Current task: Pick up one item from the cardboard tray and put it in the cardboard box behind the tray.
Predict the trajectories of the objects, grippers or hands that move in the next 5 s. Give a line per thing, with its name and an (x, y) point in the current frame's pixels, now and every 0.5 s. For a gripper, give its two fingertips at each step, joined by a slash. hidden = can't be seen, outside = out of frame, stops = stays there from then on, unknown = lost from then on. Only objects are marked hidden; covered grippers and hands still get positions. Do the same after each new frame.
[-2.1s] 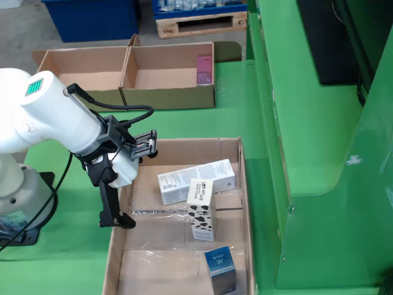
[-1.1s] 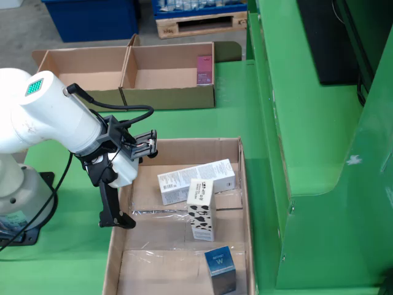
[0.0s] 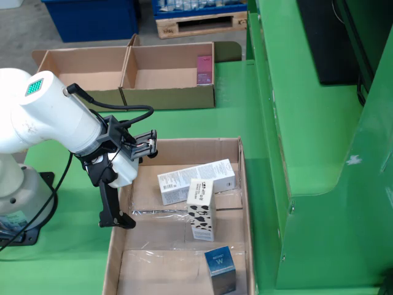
robot's right gripper: (139, 162)/(135, 219) (139, 162)/(135, 219) (139, 162)/(135, 219) (139, 162)/(135, 219) (139, 162)/(135, 219) (139, 162)/(135, 219) (139, 162)/(135, 219) (139, 162)/(135, 219) (139, 162)/(135, 219) (139, 162)/(135, 219) (141, 153)/(138, 209)

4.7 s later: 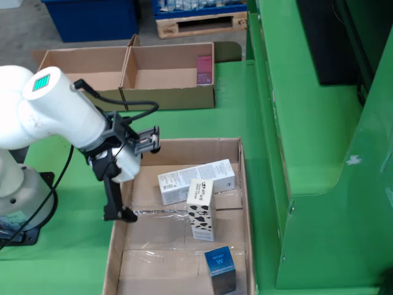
robot's right gripper: (139, 157)/(136, 213) (145, 152)/(142, 207) (150, 148)/(148, 204) (156, 147)/(154, 203) (162, 146)/(161, 202) (167, 145)/(167, 201) (173, 147)/(173, 203) (178, 144)/(178, 201) (182, 150)/(182, 206) (192, 139)/(194, 195) (201, 132)/(205, 189)

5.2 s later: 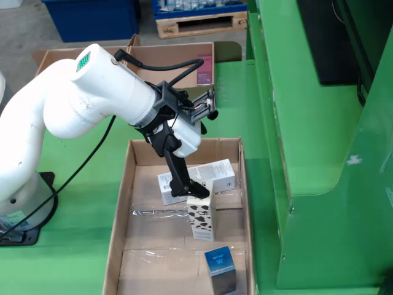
robot's right gripper: (202, 133)/(206, 189) (207, 133)/(211, 189) (218, 132)/(222, 188) (224, 138)/(227, 193) (220, 142)/(223, 197) (223, 147)/(225, 202) (219, 151)/(221, 205) (217, 152)/(219, 206) (217, 152)/(219, 206) (231, 160)/(231, 211) (244, 169)/(238, 216)

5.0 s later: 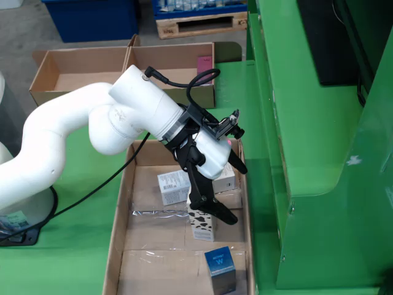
robot's right gripper: (244, 169)/(238, 216) (243, 171)/(238, 217) (233, 164)/(234, 213) (226, 161)/(228, 211) (220, 160)/(222, 211) (217, 160)/(219, 211) (222, 161)/(224, 211) (227, 165)/(228, 214) stops

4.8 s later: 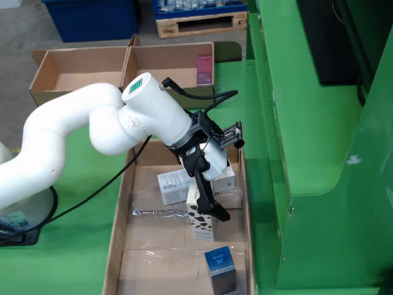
robot's right gripper: (227, 165)/(228, 214) (227, 165)/(228, 214) (227, 165)/(228, 214) (227, 165)/(228, 214) (227, 165)/(228, 214) (231, 168)/(232, 215) (223, 169)/(226, 217) (229, 169)/(231, 217) (230, 169)/(231, 218) (214, 151)/(215, 204) (194, 149)/(197, 202)

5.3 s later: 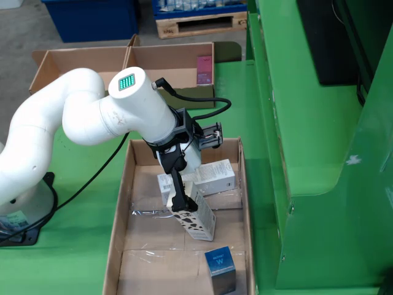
cow-print hand cream box: (192, 211) (192, 211) (192, 211) (194, 215) (197, 217) (199, 219) stops
robot's right gripper: (188, 152)/(189, 205) (188, 152)/(189, 205) (188, 152)/(189, 205) (192, 155)/(192, 209) (208, 167)/(206, 223) (209, 166)/(207, 222) (209, 166)/(207, 222) (210, 166)/(207, 222) (221, 178)/(216, 233) (226, 182)/(220, 238) (226, 182)/(220, 238)

